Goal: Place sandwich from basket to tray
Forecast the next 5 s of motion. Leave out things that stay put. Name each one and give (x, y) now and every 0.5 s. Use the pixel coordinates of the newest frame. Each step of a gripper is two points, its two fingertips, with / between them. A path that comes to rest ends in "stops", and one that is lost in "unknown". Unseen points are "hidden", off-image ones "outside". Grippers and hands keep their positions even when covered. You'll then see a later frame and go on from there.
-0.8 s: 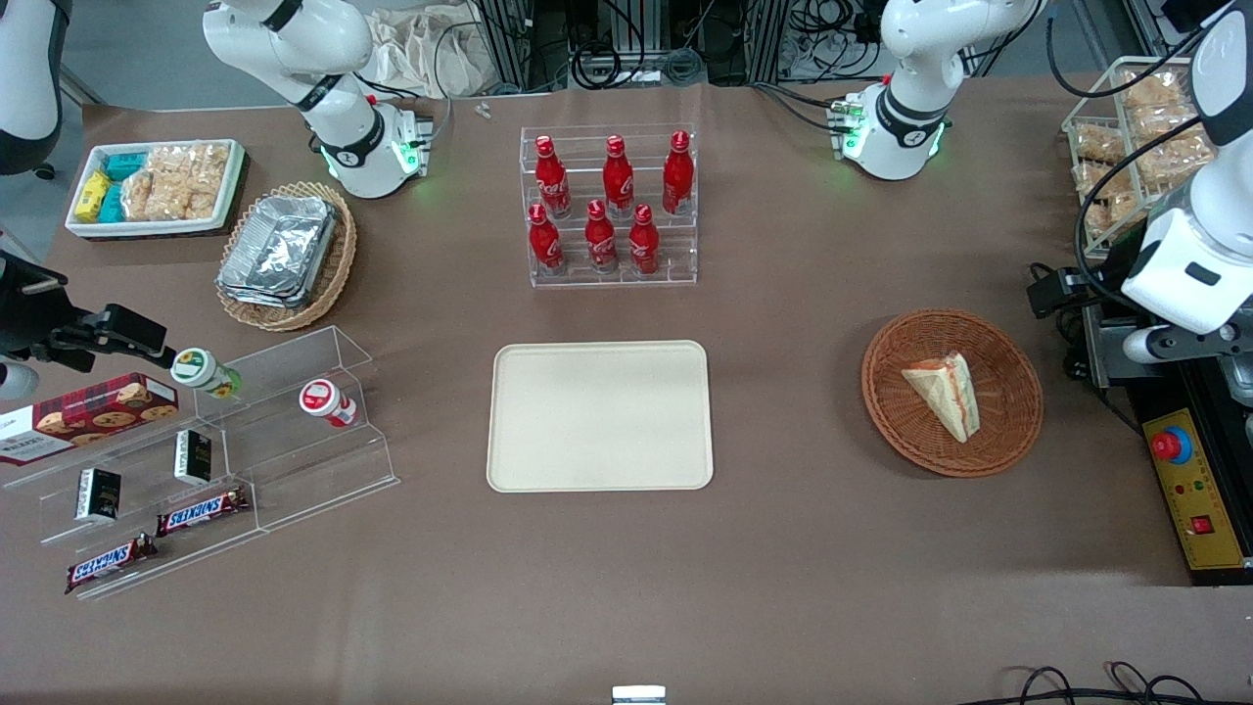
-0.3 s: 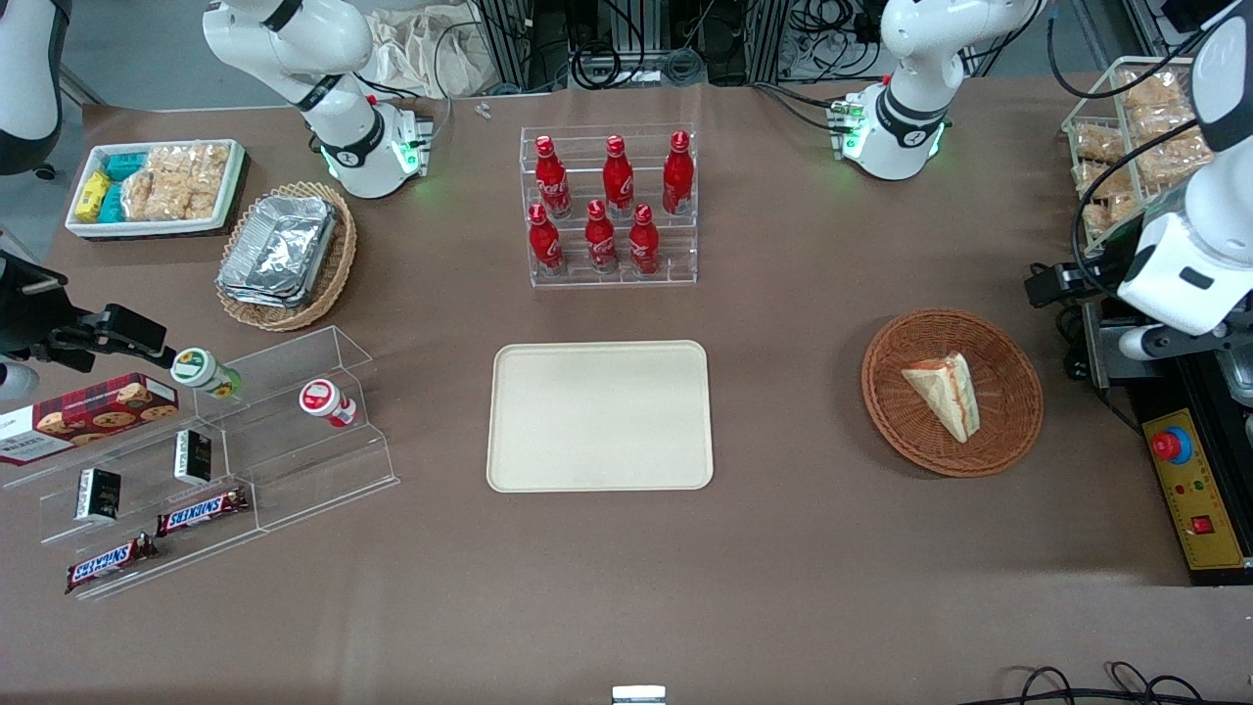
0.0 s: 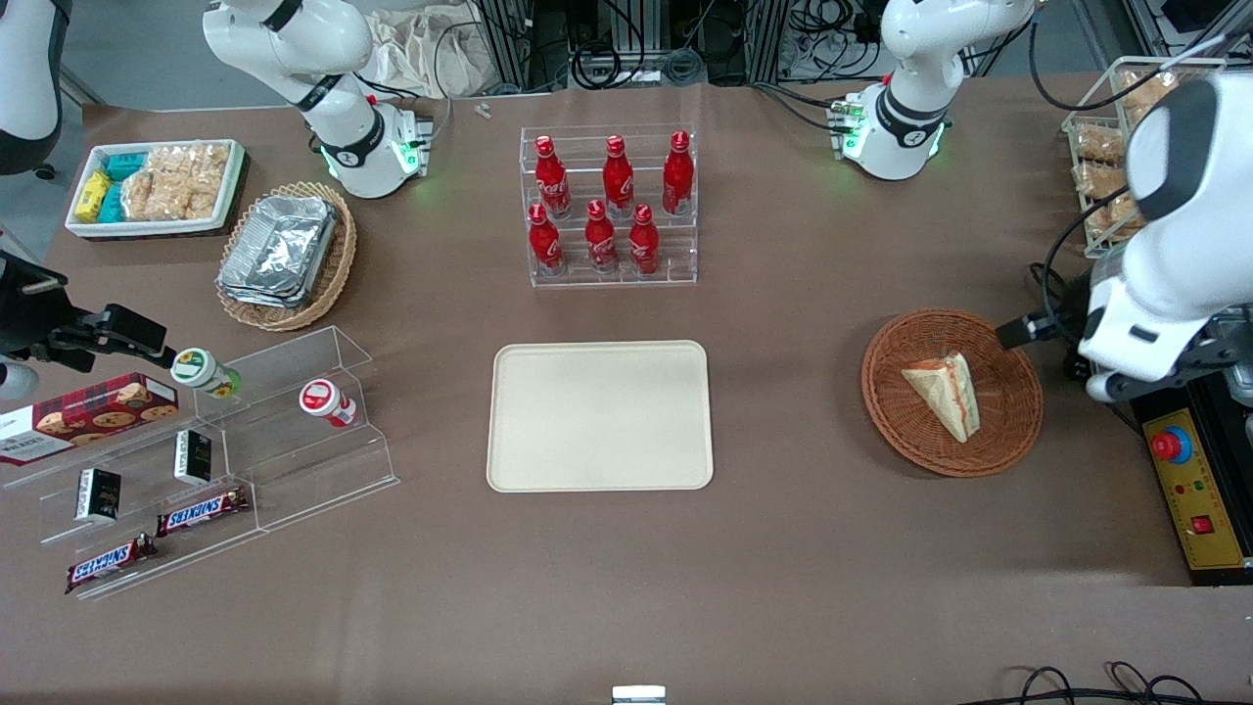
triangular sandwich: (946, 394) (946, 394) (946, 394) (946, 394) (946, 394) (961, 394) (1023, 363) (916, 335) (831, 360) (757, 395) (685, 429)
gripper: (1006, 344)/(1073, 321) (956, 384)/(1004, 358) (957, 386)/(998, 355) (936, 389)/(974, 358) (931, 382)/(955, 364) (944, 382)/(958, 373) (1014, 342)/(1026, 338) (924, 305)/(939, 304) (771, 330)/(784, 330) (688, 371)/(700, 371) (678, 405)/(689, 404)

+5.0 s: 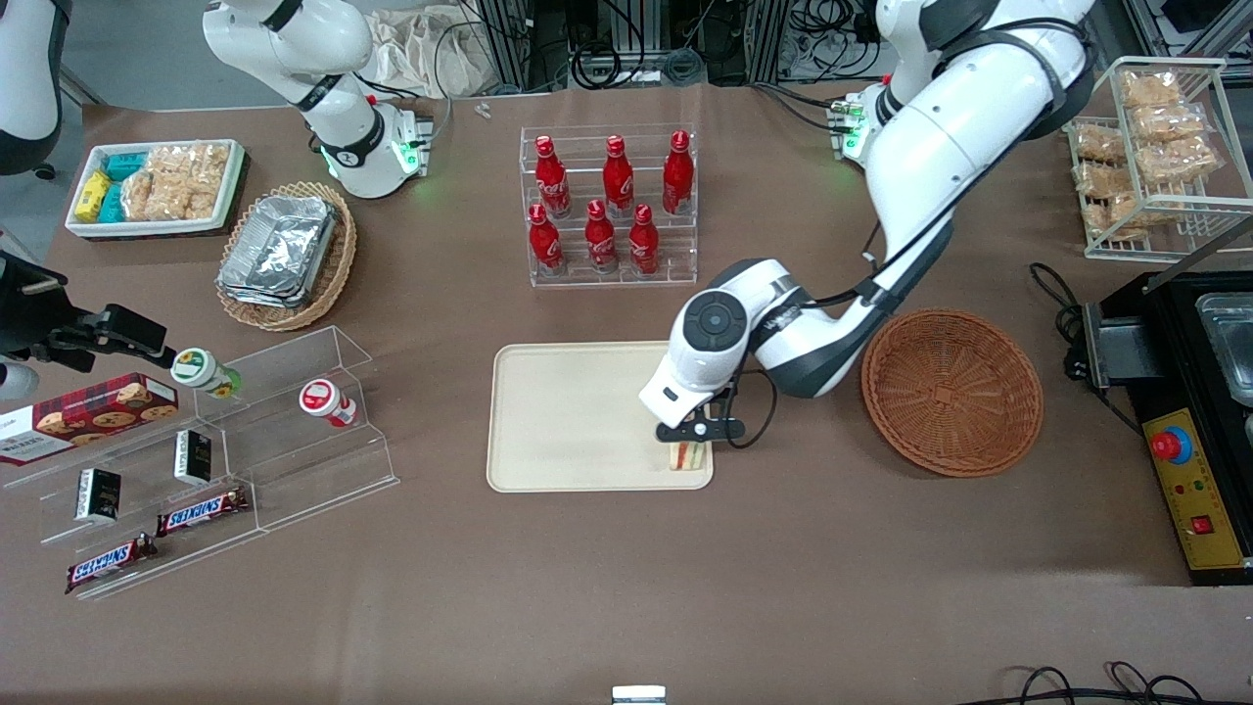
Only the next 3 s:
gripper: (680, 404)/(691, 404) (671, 409)/(681, 409) (658, 416)/(696, 415) (701, 446)/(758, 435) (800, 418)/(860, 395) (842, 378)/(907, 356) (1001, 356)/(1075, 342)

